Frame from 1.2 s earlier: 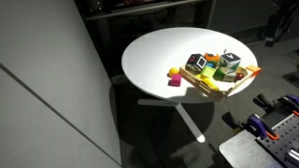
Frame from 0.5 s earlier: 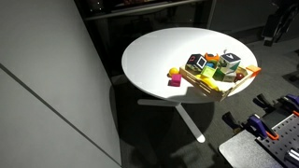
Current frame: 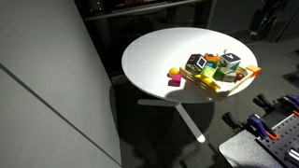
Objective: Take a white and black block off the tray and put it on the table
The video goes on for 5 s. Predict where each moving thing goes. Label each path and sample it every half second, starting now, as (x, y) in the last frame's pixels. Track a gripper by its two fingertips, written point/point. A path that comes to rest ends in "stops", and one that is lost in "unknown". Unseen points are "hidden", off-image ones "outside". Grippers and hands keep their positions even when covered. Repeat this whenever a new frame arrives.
black robot gripper: (253, 39)/(261, 38) (243, 43)/(253, 40) (232, 48)/(245, 42) (226, 53)/(240, 46) (225, 57)/(239, 51) (223, 59)/(238, 53) (223, 61)/(238, 55) (223, 63)/(237, 57) (223, 63)/(236, 57) (225, 63)/(236, 58) (228, 63)/(234, 58)

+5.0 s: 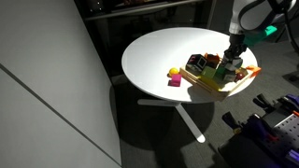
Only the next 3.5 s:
white and black block: (232, 63) (238, 57) (244, 52) (239, 52) (232, 54) (226, 54) stops
black robot gripper: (228, 63)/(234, 58) (232, 57)/(239, 53) (239, 53)/(245, 49) (234, 52)/(242, 48) (229, 52)/(241, 48) (224, 53)/(241, 48) (223, 56)/(240, 50) (228, 58)/(243, 50)

